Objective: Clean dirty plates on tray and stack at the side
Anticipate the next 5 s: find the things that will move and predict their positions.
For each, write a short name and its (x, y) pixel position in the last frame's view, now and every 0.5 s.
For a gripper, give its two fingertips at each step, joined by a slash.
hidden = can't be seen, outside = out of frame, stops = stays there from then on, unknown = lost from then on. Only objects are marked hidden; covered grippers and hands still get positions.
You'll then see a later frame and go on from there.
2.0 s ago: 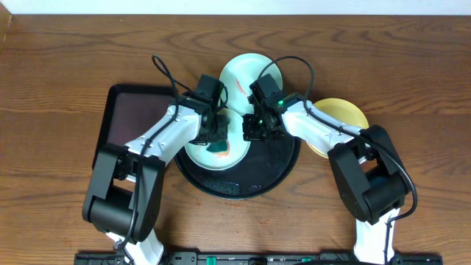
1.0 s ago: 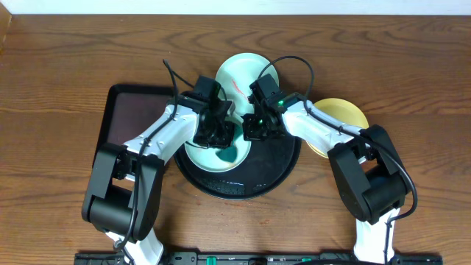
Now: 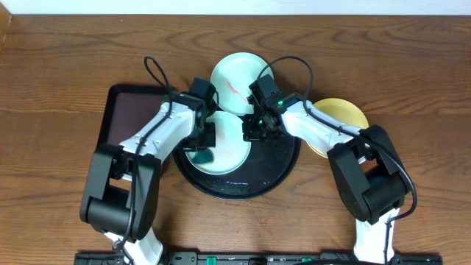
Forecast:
green and yellow sponge: (203, 146) (222, 149) (194, 134) (166, 122) (142, 124) (149, 127) stops
mint green plate: (218, 143) (218, 140) (219, 142) (222, 142) (230, 134) (246, 104) (253, 95) (246, 99) (285, 101) (337, 102) (343, 124)
robot's left gripper: (203, 149)/(205, 149) (219, 145)/(220, 145) (189, 126)/(190, 126) (153, 118)/(155, 118) (134, 121)/(136, 120) (144, 126)/(146, 125) stops
robot's right gripper: (248, 137)/(248, 137) (248, 137)/(248, 137) (248, 136)/(248, 136) (252, 137)/(252, 137) (262, 117)/(262, 117) (277, 94)/(277, 94) (272, 92)/(272, 92) (269, 95)/(269, 95) (302, 96)/(302, 96) (374, 109)/(374, 109) (369, 132)/(377, 136)

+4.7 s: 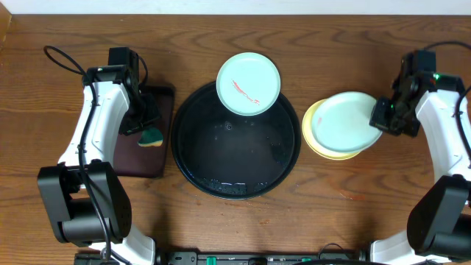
green and yellow sponge: (150, 129) (150, 129) (150, 129) (150, 129) (150, 129) (150, 129) (150, 129) (150, 129) (150, 129) (152, 129) (166, 127)
mint green plate: (347, 122) (341, 125) (336, 127) stops
mint green plate: (248, 83) (248, 83) (248, 83) (248, 83) (248, 84) (249, 84) (245, 96) (243, 121) (242, 132) (238, 132) (238, 132)
robot's left gripper: (145, 127)/(147, 126) (145, 127)/(147, 126) (145, 127)/(147, 126) (145, 127)/(147, 126) (145, 127)/(147, 126) (145, 127)/(147, 126) (145, 127)/(147, 127) (145, 127)/(147, 127) (145, 127)/(147, 127) (147, 127)/(149, 126) (163, 125)/(164, 124)
robot's right gripper: (381, 129)/(381, 129) (363, 129)/(376, 135) (327, 78)/(345, 80) (289, 65)/(305, 64) (273, 73)/(288, 71) (273, 71)/(274, 71) (273, 89)/(273, 89) (272, 112)/(272, 112) (271, 123)/(274, 123) (266, 124)/(279, 122) (263, 121)/(277, 119)

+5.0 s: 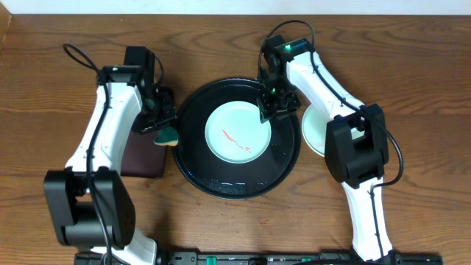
green and yellow sponge: (166, 127) (176, 125) (185, 123) (190, 122) (193, 123) (210, 127) (224, 134) (233, 137) (219, 129) (230, 139) (231, 136)
robot's left gripper: (163, 125)/(164, 124) (185, 121)/(187, 121) (188, 117)/(190, 117) (185, 116)/(187, 115) (189, 119)/(191, 119) (206, 123)/(208, 123) (217, 131)/(218, 131) (235, 136)/(237, 136) (212, 127)/(214, 127) (230, 141)/(231, 142) (229, 133)/(230, 134)
robot's right gripper: (263, 121)/(277, 119) (266, 113)/(278, 111) (261, 116)/(261, 116) (260, 129)/(262, 129) (260, 122)/(260, 122) stops

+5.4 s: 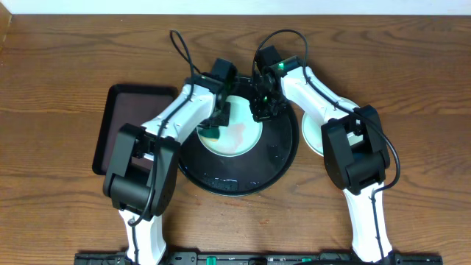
green and yellow sponge: (213, 124) (164, 119) (135, 119) (135, 119) (135, 119) (135, 119) (135, 119) (136, 119) (136, 119) (136, 121) (140, 130)
mint green plate: (230, 126) (230, 126) (244, 113) (247, 96) (255, 91) (252, 102) (281, 115) (352, 116) (336, 127) stops
robot's left gripper: (208, 120)/(210, 120) (156, 114)/(158, 113) (128, 116)/(129, 115) (127, 115)/(129, 115) (127, 115)/(129, 115) (127, 115)/(129, 115) (128, 116)/(129, 115) (129, 116)/(131, 115) (129, 116)/(131, 115) (131, 118)/(133, 118) (137, 130)/(144, 129)
robot's right gripper: (260, 120)/(260, 120) (260, 120)/(260, 120) (273, 97)/(273, 97) (268, 91)/(268, 91) (274, 83)/(274, 83) (275, 94)/(275, 94) (305, 96)/(305, 96) (388, 115)/(388, 115) (368, 128)/(377, 130) (350, 101)/(373, 104) (328, 100)/(356, 100)

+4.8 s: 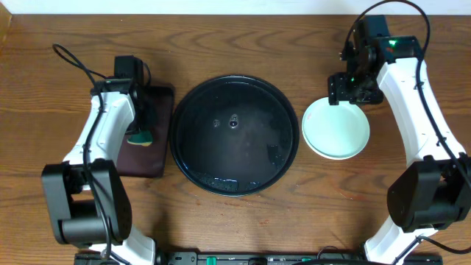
robot's left gripper: (137, 125)/(139, 125) (129, 134)/(152, 129) (116, 108)/(143, 100) stops
robot's right gripper: (331, 100)/(358, 100) (325, 101)/(357, 100) (336, 81)/(379, 79) (359, 83)/(411, 80) (364, 81)/(416, 79) (363, 72)/(416, 66) (366, 124)/(415, 124) (350, 148)/(392, 147) stops

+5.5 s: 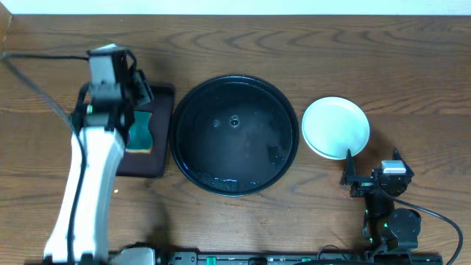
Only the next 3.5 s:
robot's left gripper: (111, 90)/(138, 81) (108, 120)/(136, 110) (120, 146)/(149, 141) (125, 153)/(154, 150) stops

